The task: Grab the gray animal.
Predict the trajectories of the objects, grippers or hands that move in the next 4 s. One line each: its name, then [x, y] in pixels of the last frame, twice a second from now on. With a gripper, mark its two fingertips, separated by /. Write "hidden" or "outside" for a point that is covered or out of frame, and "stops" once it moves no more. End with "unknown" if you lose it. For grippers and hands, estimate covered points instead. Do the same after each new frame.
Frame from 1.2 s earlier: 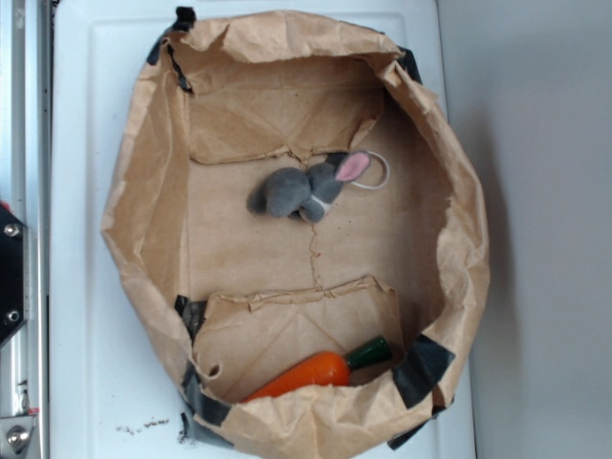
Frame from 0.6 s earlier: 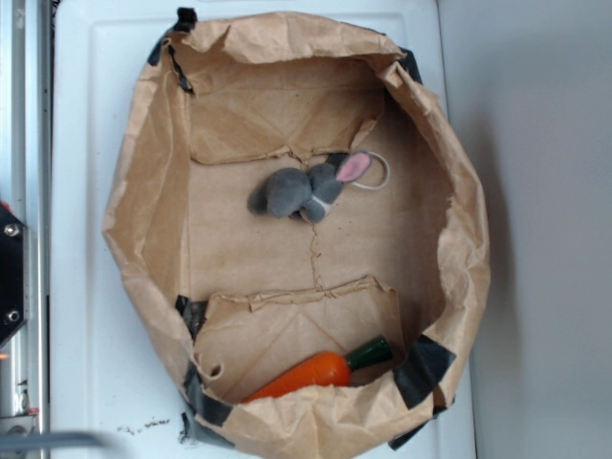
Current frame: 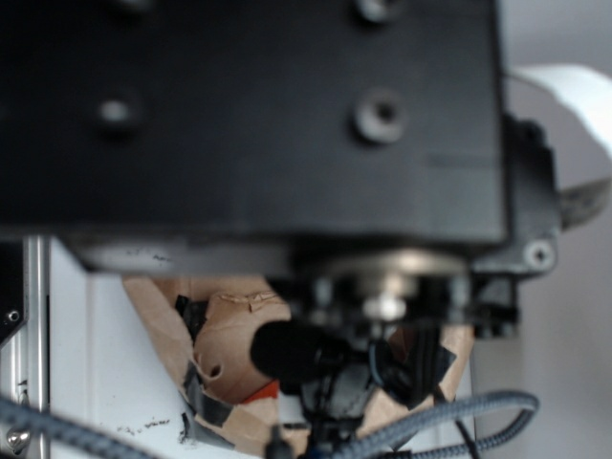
black robot gripper: [311, 440]/[311, 191] [317, 389]/[317, 176] [355, 343]/[355, 167] [422, 311]/[422, 167] [382, 310]/[381, 153] [322, 298]/[320, 130] [321, 249]/[320, 157] [317, 224]/[317, 175] [314, 218]/[314, 182]

